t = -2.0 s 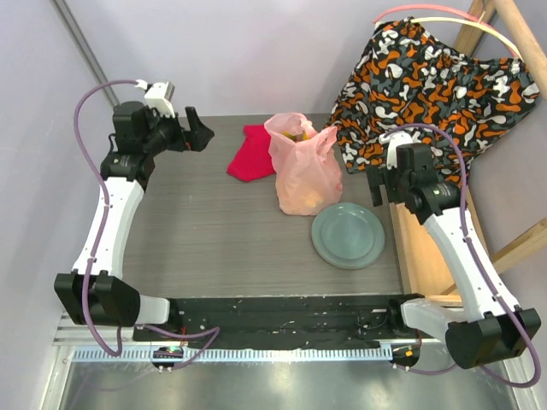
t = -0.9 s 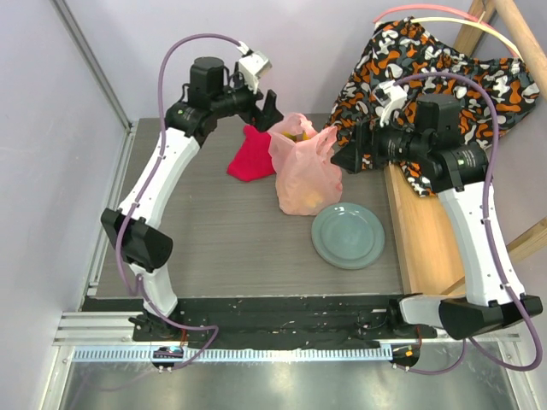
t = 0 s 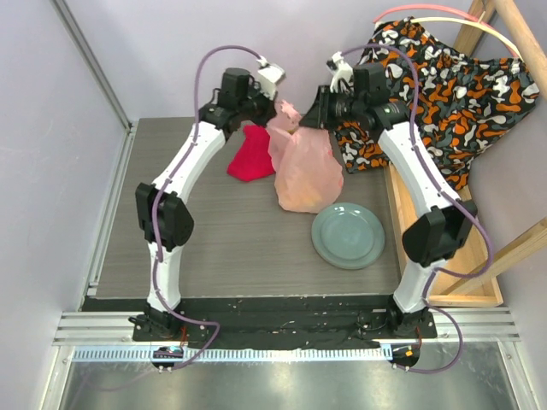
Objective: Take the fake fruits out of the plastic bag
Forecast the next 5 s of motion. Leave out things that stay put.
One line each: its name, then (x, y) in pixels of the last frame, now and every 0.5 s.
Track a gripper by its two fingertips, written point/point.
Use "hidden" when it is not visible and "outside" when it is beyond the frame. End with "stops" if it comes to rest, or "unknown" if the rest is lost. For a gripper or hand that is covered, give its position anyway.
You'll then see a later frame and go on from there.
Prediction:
pink plastic bag: (304, 162) (303, 149) (308, 156) (316, 182) (316, 181) (315, 182) (297, 165) (254, 163) (249, 191) (241, 193) (225, 198)
red cloth: (256, 154) (256, 154) (256, 154) (256, 154) (256, 154) (256, 154) (260, 154) (274, 153) stops
small yellow banana bunch: hidden hidden (309, 152) (315, 166) hidden (316, 166) hidden hidden (253, 191) (248, 190) (230, 195)
robot's left gripper: (275, 112)/(275, 112) (175, 56)/(175, 56) (200, 88)/(226, 95) (301, 109)/(319, 123) (320, 122)/(336, 139) (350, 129)/(351, 130) (250, 55)/(250, 55) (203, 117)/(203, 117) (205, 221)/(214, 227) (190, 215)/(190, 216) (162, 225)/(162, 225)
robot's right gripper: (300, 124)/(303, 124) (271, 72)/(271, 72) (291, 157)/(291, 157) (329, 205)/(329, 205) (332, 206)/(332, 206) (332, 203)/(332, 203) (312, 108)/(312, 108) (287, 110)/(287, 110) (294, 203)/(306, 194) (263, 188)/(266, 174) (240, 210)/(245, 200)

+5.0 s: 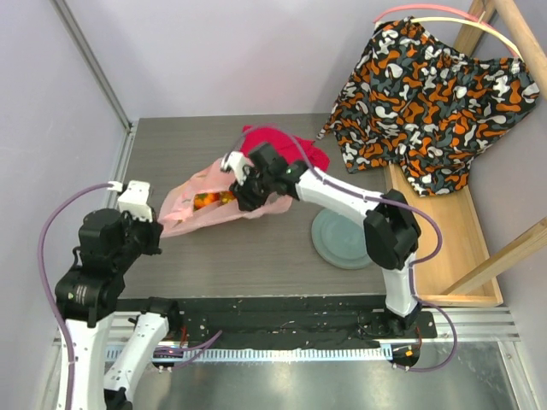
pink plastic bag: (224, 198) (212, 224) (207, 217) (223, 218) (221, 218) (221, 213) (219, 213) (222, 212) (225, 208) stops
small orange pumpkin: (211, 198) (202, 227) hidden (209, 221) (224, 205) (224, 209) (224, 208) (217, 195) (309, 176) (343, 215) (340, 228)
small yellow banana bunch: (229, 195) hidden (198, 203) (231, 217) (232, 218) hidden (226, 208) (228, 206) (229, 202) stops
large yellow banana bunch: hidden hidden (191, 210) hidden (203, 212) (205, 210) hidden hidden hidden hidden hidden
orange persimmon with green top: (200, 202) (193, 229) (197, 221) (197, 225) (204, 220) (202, 221) (204, 221) (204, 223) (205, 222) hidden (205, 218)
green-yellow mango: hidden (174, 238) (178, 227) (180, 240) (183, 241) (184, 237) (183, 238) (183, 239) hidden hidden hidden
robot's left gripper: (162, 225)/(162, 225) (156, 230)/(156, 230) (159, 217)/(159, 217) (167, 224)/(167, 224) (170, 228)/(171, 228) (167, 228)/(167, 228) (168, 228)/(168, 228) (169, 226)/(169, 226) (167, 211)/(167, 211) (159, 201)/(159, 201) (155, 207)/(155, 207)
robot's right gripper: (240, 211)/(245, 201) (244, 251)/(246, 234) (223, 217)/(227, 201) (263, 234)/(261, 212) (228, 221)/(232, 203) (222, 216)/(237, 196) (223, 211)/(232, 198) (219, 206)/(224, 189) (313, 159)/(324, 145) (343, 224)/(351, 219) (338, 233)/(347, 230)

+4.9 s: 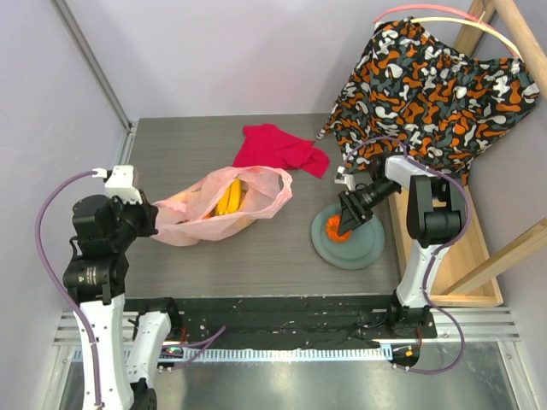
pink plastic bag: (223, 206) (222, 207) (215, 207) (215, 220) (239, 178) (253, 197) (257, 211) (259, 212) (261, 213) stops
small yellow banana bunch: (229, 198) (229, 199) (228, 198) (225, 214) hidden hidden (282, 202) (284, 199) stops
orange persimmon with green top: (205, 218) (205, 218) (194, 219) hidden hidden hidden hidden hidden hidden hidden hidden
yellow-orange fruit: (243, 223) (241, 224) (241, 222) hidden (273, 203) hidden hidden hidden hidden hidden hidden
robot's left gripper: (156, 207)/(156, 207) (153, 210)/(153, 210) (149, 230)/(150, 230) (154, 233)/(154, 233) (165, 137)/(165, 137) (180, 195)/(187, 194) (166, 203)/(194, 217) (181, 219)/(202, 242) (208, 215)/(220, 240) (222, 229)/(228, 257) (223, 250)/(223, 253)
robot's right gripper: (339, 234)/(345, 232) (345, 223)/(359, 214) (281, 200)/(287, 175) (229, 225)/(233, 211) (292, 148)/(302, 140) (295, 209)/(304, 196) (283, 222)/(293, 204) (268, 218)/(278, 203) (243, 187)/(255, 173) (243, 187)/(256, 172) (261, 192)/(272, 175)

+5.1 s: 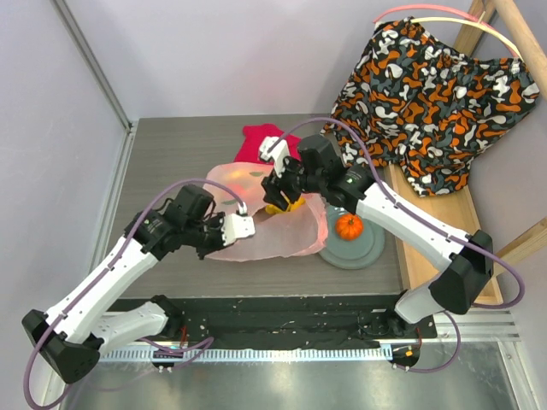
pink plastic bag: (265, 213) (261, 214) (261, 207) (268, 198) (266, 202) (265, 202) (265, 202) (267, 202) (268, 204) (268, 202) (268, 196)
robot's left gripper: (225, 245)/(225, 246) (214, 209)/(214, 209) (226, 186)/(226, 186) (224, 198)/(224, 198) (222, 198)/(222, 198) (221, 202)/(221, 202) (221, 203)/(221, 203) stops
robot's right gripper: (264, 199)/(273, 182) (268, 227)/(270, 213) (265, 221)/(268, 210) (268, 200)/(276, 188) (282, 243)/(286, 225) (273, 212)/(277, 198) (271, 201)/(277, 189) (266, 200)/(274, 186) (269, 205)/(269, 205) (279, 202)/(279, 202) (278, 205)/(286, 189)

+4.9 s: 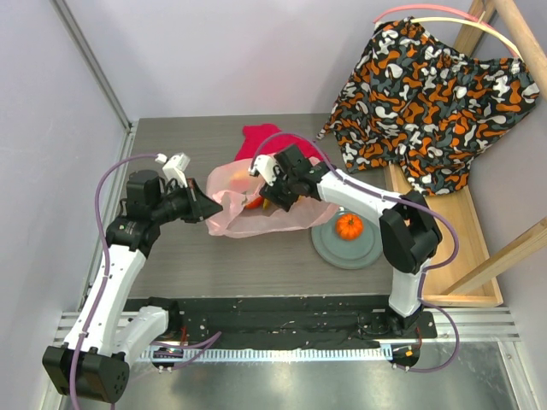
pink plastic bag: (268, 196) (268, 194) (269, 195) (271, 186) (270, 184) (265, 181) (262, 181) (262, 176) (262, 178) (254, 184) (258, 196)
small orange pumpkin: (349, 226) (349, 226) (349, 226) (349, 226) (349, 226) (348, 227) hidden (335, 215) stops
small yellow banana bunch: (282, 196) (282, 192) (264, 183) (279, 187) (369, 212) (379, 221) (374, 223) (368, 221) (359, 217) stops
large yellow banana bunch: (255, 191) (256, 190) (253, 190) (251, 185) (250, 184) (247, 182) (246, 182) (238, 182) (243, 182) (247, 184) (243, 194)
robot's left gripper: (221, 206)/(221, 206) (220, 206)/(220, 206) (220, 198)/(220, 198) (214, 177)/(214, 177) (212, 171)/(212, 171) (200, 168)/(200, 168) (195, 168)/(195, 168) (195, 168)/(195, 168) (196, 168)/(196, 168) (197, 189)/(197, 189) (197, 198)/(197, 198)
robot's right gripper: (278, 205)/(286, 189) (284, 198)/(285, 196) (264, 190)/(265, 189) (293, 201)/(293, 199) (377, 233)/(378, 231) (381, 233)/(381, 231) (373, 247)/(372, 241) (348, 244)/(344, 216) (333, 247)/(330, 218) (285, 204)/(290, 170) (261, 233)/(267, 218)

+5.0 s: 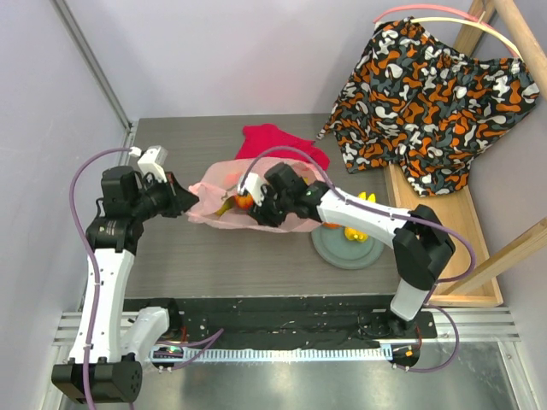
pink plastic bag: (258, 196) (253, 201) (251, 203) (250, 203) (250, 203) (257, 190) (254, 188) (249, 190) (247, 192) (243, 197) (239, 201)
large yellow banana bunch: (243, 195) (246, 192) (248, 190) (247, 190) (249, 194) (247, 182) (247, 176) (289, 213) (337, 255) (335, 251) (332, 249)
orange persimmon with green top: (244, 200) (244, 199) (244, 198) (244, 199) (245, 211) (251, 204) (243, 209) (238, 212) stops
green-yellow mango: (225, 204) hidden hidden hidden (230, 225) (228, 207) (222, 203) (218, 203) stops
yellow-orange fruit: (303, 184) (297, 192) (291, 197) hidden hidden (309, 197) (297, 218) (291, 230) (293, 228) (292, 222) (291, 216)
robot's left gripper: (197, 197)/(197, 197) (199, 208)/(199, 208) (199, 214)/(199, 214) (199, 214)/(200, 214) (200, 212)/(200, 212) (198, 185)/(198, 185) (192, 161)/(192, 161) (189, 161)/(189, 161) (181, 163)/(182, 163) (167, 171)/(167, 171) (161, 172)/(161, 172)
robot's right gripper: (260, 225)/(265, 209) (255, 207)/(263, 192) (256, 192)/(266, 181) (254, 202)/(266, 193) (263, 197)/(264, 197) (271, 183)/(273, 182) (262, 188)/(263, 186) (316, 197)/(316, 193) (336, 224)/(335, 222) (326, 225)/(324, 223) (321, 222)/(319, 220)

